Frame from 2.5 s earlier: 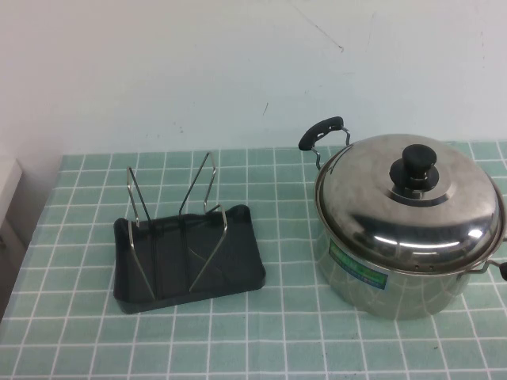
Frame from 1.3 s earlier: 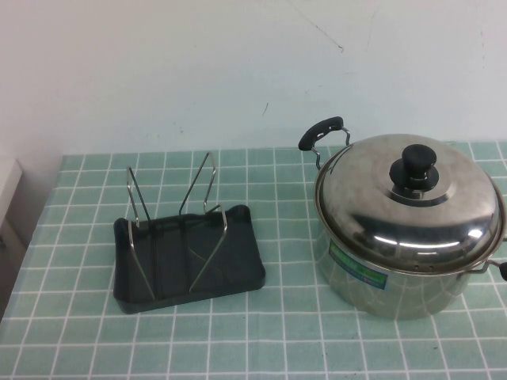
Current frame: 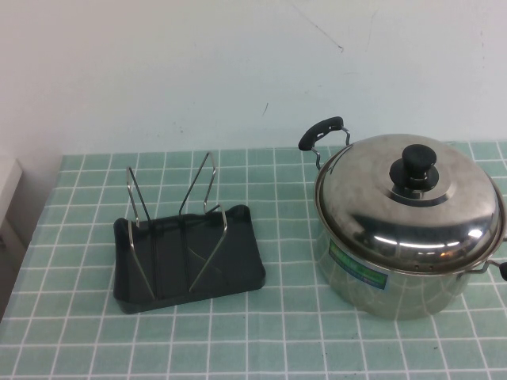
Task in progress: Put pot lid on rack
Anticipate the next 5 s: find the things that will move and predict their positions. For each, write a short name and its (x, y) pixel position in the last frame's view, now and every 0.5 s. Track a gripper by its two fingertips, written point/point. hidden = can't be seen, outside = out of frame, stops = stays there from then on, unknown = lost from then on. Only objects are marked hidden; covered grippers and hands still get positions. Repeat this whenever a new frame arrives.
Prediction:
steel pot lid with black knob: (410, 199) (410, 199) (410, 199) (410, 199) (410, 199) (409, 197) (404, 178) (340, 158) (154, 230) (131, 245) (101, 137)
robot's left gripper: outside outside outside (24, 171)/(24, 171) (32, 179)/(32, 179) (33, 181)/(33, 181) (42, 181)/(46, 179) (92, 223)/(65, 181) (117, 240)/(90, 204) (109, 228)/(99, 217) (72, 108)/(72, 101)
robot's right gripper: outside outside outside (417, 146)/(435, 131) (394, 175)/(437, 151) (397, 162)/(421, 146) (405, 140)/(428, 126) (348, 110)/(372, 76) (112, 192)/(136, 133) (105, 168)/(131, 112) (228, 3)/outside

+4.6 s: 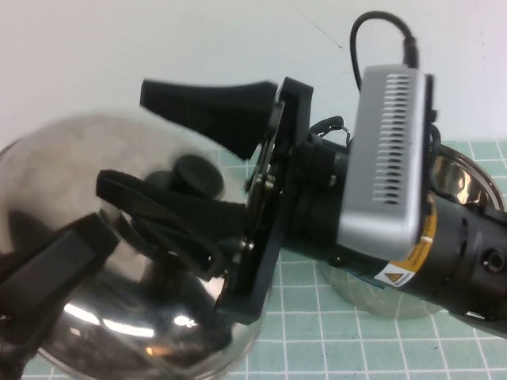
steel pot lid with black knob: (127, 249) (95, 109) (140, 128) (152, 163) (162, 193) (170, 201) (173, 203) stops
robot's left gripper: (108, 226)/(102, 219) (92, 94)/(94, 87) (164, 115)/(171, 111) (185, 156)/(193, 154) (193, 196)/(201, 195) (203, 196)/(211, 195) (202, 201)/(234, 202) (140, 113)/(177, 121) outside (17, 287)/(17, 287) (13, 322)/(13, 322)
robot's right gripper: (97, 173)/(136, 92) outside outside outside outside outside outside outside outside outside outside

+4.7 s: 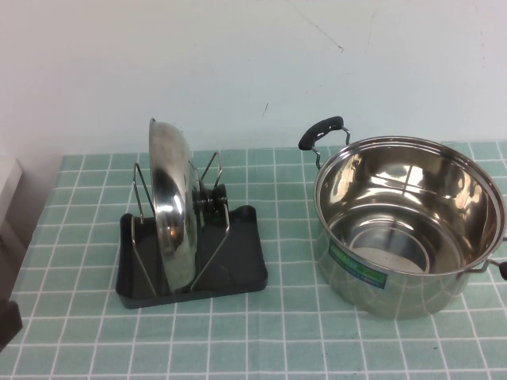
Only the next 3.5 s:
robot's left gripper: (9, 305)/(10, 305) (7, 325)/(8, 325) outside outside outside stops

